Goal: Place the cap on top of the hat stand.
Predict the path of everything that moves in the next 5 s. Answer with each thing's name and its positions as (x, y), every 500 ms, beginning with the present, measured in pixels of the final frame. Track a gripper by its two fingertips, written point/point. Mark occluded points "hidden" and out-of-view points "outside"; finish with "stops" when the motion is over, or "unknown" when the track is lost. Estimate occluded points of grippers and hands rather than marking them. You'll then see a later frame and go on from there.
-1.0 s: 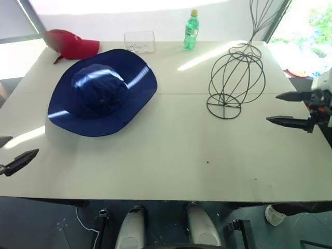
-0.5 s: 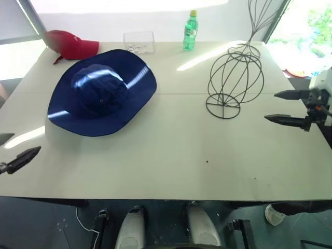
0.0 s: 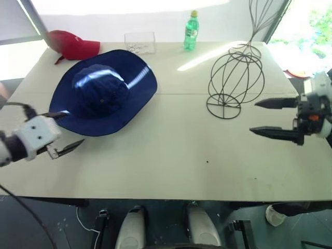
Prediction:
blue wide-brimmed hat: (102, 93) (102, 93) (112, 86) (113, 83) (168, 61) (224, 40) (261, 46) (262, 59) (263, 71) (259, 79) (256, 84)
left gripper: (69, 114)/(85, 139) (99, 112)/(107, 135) (107, 103)/(112, 122) (110, 108)/(112, 112) (166, 76)/(168, 80) (222, 44)/(223, 48) (241, 60)/(242, 64) (238, 72)/(238, 75) (234, 84)/(234, 86) (218, 88)/(216, 95) (191, 82)/(188, 98)
right gripper: (254, 104)/(249, 129) (247, 112)/(239, 139) (246, 109)/(237, 136) (247, 105)/(236, 132) (275, 109)/(264, 129) (303, 112)/(292, 125) (319, 119)/(308, 128) (323, 123)/(309, 132) (327, 127)/(311, 135) (327, 129)/(311, 136) outside

